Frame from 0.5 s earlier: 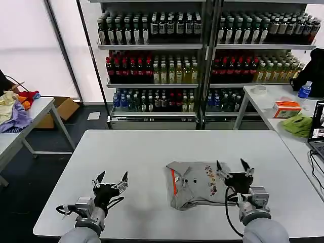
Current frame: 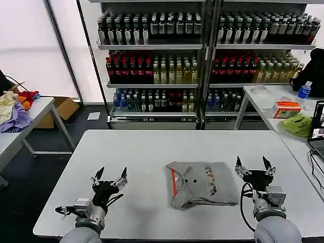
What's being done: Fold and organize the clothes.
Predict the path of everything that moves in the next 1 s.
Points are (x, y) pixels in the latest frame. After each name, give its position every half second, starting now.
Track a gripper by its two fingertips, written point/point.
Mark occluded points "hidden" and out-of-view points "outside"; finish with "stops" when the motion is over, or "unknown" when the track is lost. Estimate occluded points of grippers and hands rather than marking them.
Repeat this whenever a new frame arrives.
robot's right gripper: (236, 155)/(258, 155) (242, 157)/(264, 158) (245, 157)/(267, 158)

